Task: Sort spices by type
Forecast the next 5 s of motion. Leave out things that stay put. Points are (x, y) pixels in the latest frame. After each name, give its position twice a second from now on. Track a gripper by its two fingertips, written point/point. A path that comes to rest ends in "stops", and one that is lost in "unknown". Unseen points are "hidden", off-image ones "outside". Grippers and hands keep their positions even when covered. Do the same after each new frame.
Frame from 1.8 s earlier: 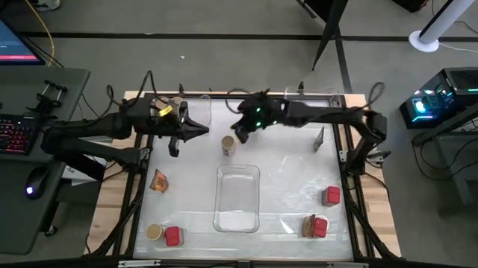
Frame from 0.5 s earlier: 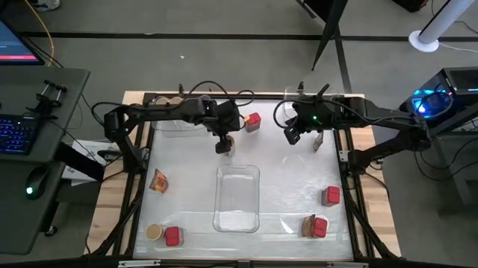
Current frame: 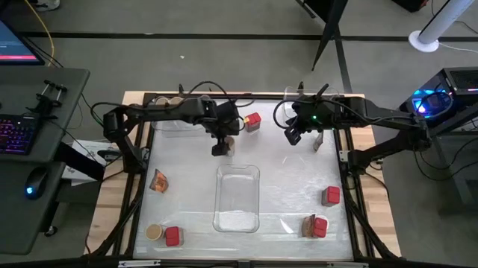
spice jar with tan lid: (228, 146) (228, 146) (228, 146) (228, 146) (228, 146) (228, 146) (227, 127) (194, 107) stops
robot's left gripper: (231, 135)/(230, 149) (231, 132)/(231, 146) (232, 131)/(233, 146) (232, 130)/(233, 146) (231, 135)/(231, 151) (231, 137)/(229, 151) (227, 124)/(228, 136) (181, 99)/(189, 106) (186, 98)/(195, 102) (186, 99)/(198, 105) (186, 90)/(199, 95)

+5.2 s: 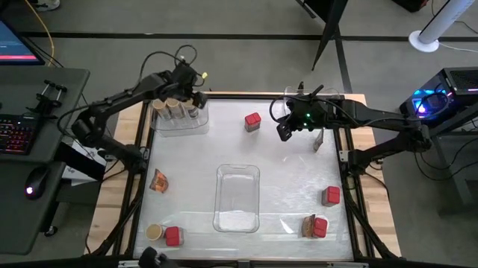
spice jar with tan lid: (157, 232) (157, 232) (157, 232) (157, 232) (157, 232) (157, 232) hidden hidden (204, 159) (205, 151) (205, 145)
robot's left gripper: (191, 94)/(201, 99) (199, 107)/(199, 108) (196, 103)/(196, 103) (205, 110)/(205, 110) (170, 204)/(170, 204) (151, 236)/(151, 236) (154, 234)/(154, 234) (174, 196)/(174, 196) (205, 167)/(205, 167) (212, 135)/(212, 135) (211, 128)/(212, 135)

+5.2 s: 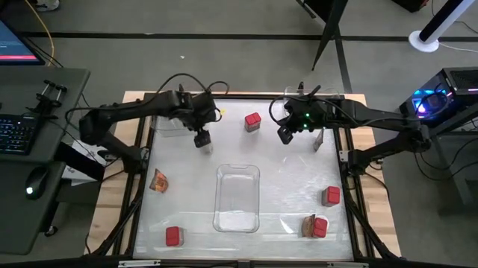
spice jar with tan lid: (205, 145) (205, 145) (205, 145) (204, 150) hidden hidden hidden hidden hidden (224, 127) (221, 134)
robot's left gripper: (204, 126)/(208, 138) (201, 132)/(206, 146) (201, 133)/(207, 147) (202, 132)/(208, 145) (203, 149)/(199, 165) (210, 138)/(201, 150) (212, 139)/(201, 150) (215, 142)/(207, 153) (222, 137)/(221, 148) (222, 120)/(229, 126) (214, 127)/(223, 133)
robot's right gripper: (277, 123)/(277, 123) (272, 127)/(272, 127) (272, 128)/(272, 128) (272, 128)/(272, 128) (271, 130)/(271, 130) stops

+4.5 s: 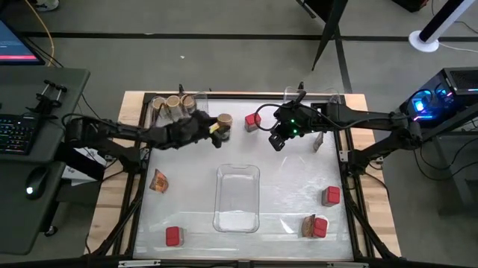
spice jar with tan lid: (224, 127) (221, 134) (220, 139) (221, 142) (221, 140) (222, 139) (223, 140) stops
robot's left gripper: (222, 120)/(229, 126) (214, 127)/(223, 133) (217, 132)/(226, 139) (219, 135)/(227, 144) (218, 134)/(226, 142) (220, 132)/(228, 140) (220, 132)/(230, 142) (222, 132)/(231, 146) (228, 120)/(235, 135) (224, 125)/(231, 137) (223, 130)/(230, 143)

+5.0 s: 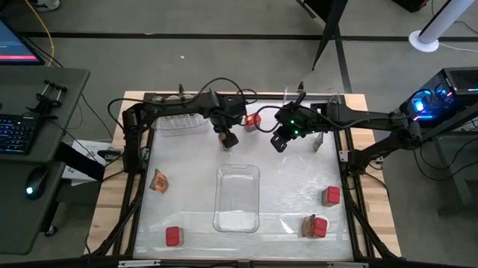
spice jar with tan lid: (226, 141) (213, 128) (201, 115) (193, 109) (180, 118) (172, 118) (169, 119) (165, 120) (162, 121) (162, 121) hidden
robot's left gripper: (223, 130)/(230, 143) (223, 134)/(227, 144) (205, 102)/(212, 112) (189, 107)/(196, 114) (169, 116)/(178, 124) (162, 117)/(172, 123) (160, 115)/(172, 122) (158, 111)/(171, 117) (155, 115)/(167, 120) (158, 105)/(171, 111) (159, 123)/(169, 126)

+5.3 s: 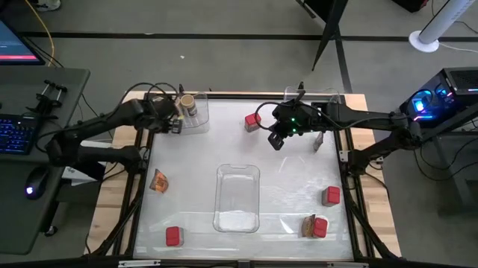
spice shaker with red lid: (252, 122) (252, 122) (252, 122) (252, 122) (252, 122) (252, 122) (252, 122) (252, 122) (252, 121) (260, 112) (300, 95)
robot's left gripper: (165, 129)/(166, 129) (164, 129)/(164, 129) (163, 123)/(163, 123) (164, 122)/(164, 122) (163, 121)/(163, 121) (191, 116)/(191, 116) (199, 136)/(199, 136) (199, 140)/(199, 140) (199, 141)/(199, 141) (200, 129)/(200, 129) (217, 119)/(217, 119)
robot's right gripper: (268, 129)/(268, 129) (268, 129)/(268, 129) (268, 129)/(268, 129) (268, 129)/(268, 129) (268, 129)/(268, 129) (267, 121)/(268, 120) (256, 121)/(257, 107) (253, 127)/(250, 114) (254, 129)/(250, 117) (256, 119)/(258, 111) (302, 96)/(311, 91)

